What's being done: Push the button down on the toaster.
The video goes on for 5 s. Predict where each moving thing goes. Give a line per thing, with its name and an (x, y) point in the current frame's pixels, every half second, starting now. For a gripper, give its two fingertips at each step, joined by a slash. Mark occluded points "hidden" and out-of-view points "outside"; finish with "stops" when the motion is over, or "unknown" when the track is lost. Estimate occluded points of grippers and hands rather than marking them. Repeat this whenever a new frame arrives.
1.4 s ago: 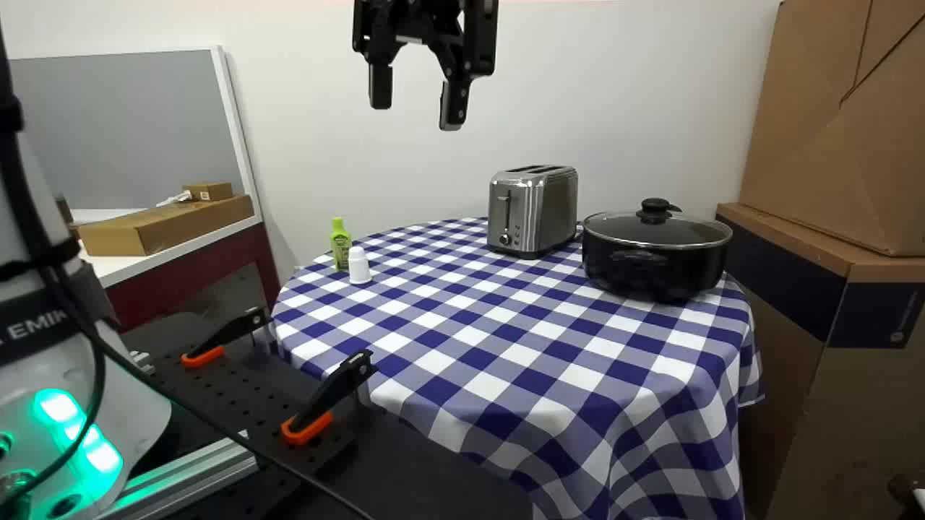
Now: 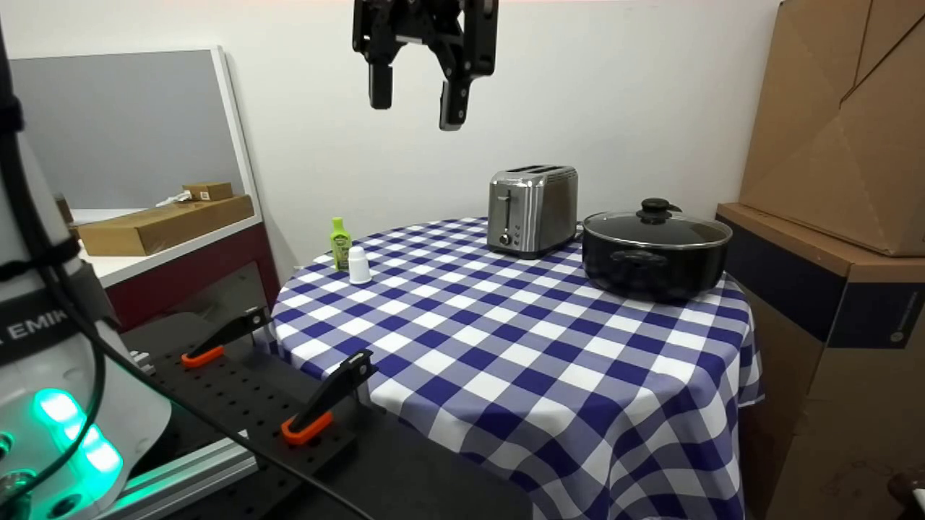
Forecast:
gripper: (452, 131)/(388, 114) (466, 122)/(400, 108) (509, 105)/(442, 103) (494, 131)/(438, 131) (494, 135)/(446, 136) (499, 137)/(453, 138) (512, 151)/(465, 151) (524, 142)/(476, 142) (530, 147)/(485, 148) (521, 163)/(483, 163) (512, 174)/(498, 175)

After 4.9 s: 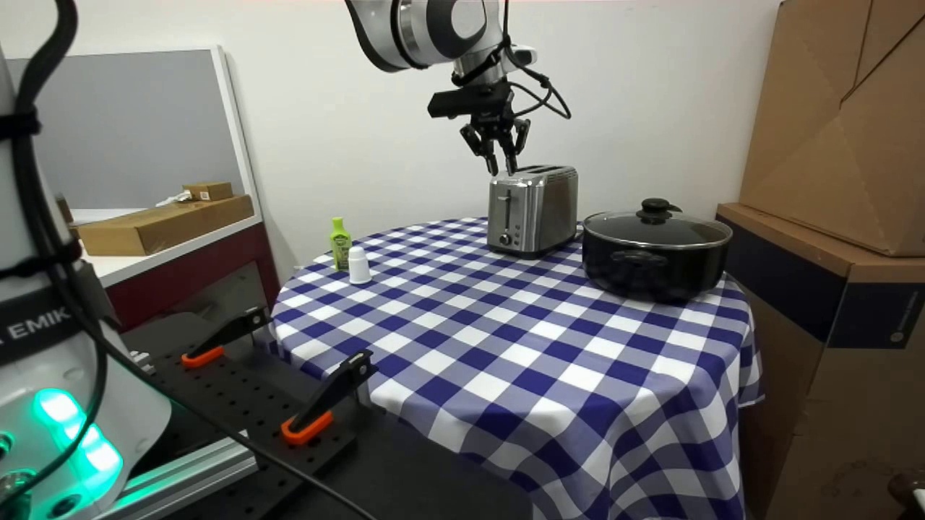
toaster lever: (503, 198) (503, 198) (503, 198) (503, 202) (503, 207) (503, 215) (503, 223) stops
gripper: (513, 174)/(496, 174) (507, 180)/(507, 180) (503, 186)/(503, 186) (505, 196)/(505, 196) (504, 202)/(504, 202) (504, 220)/(504, 220) (504, 225)/(504, 225) (509, 228)/(509, 228) (508, 217)/(507, 217) (491, 207)/(490, 207) (468, 194)/(468, 194)

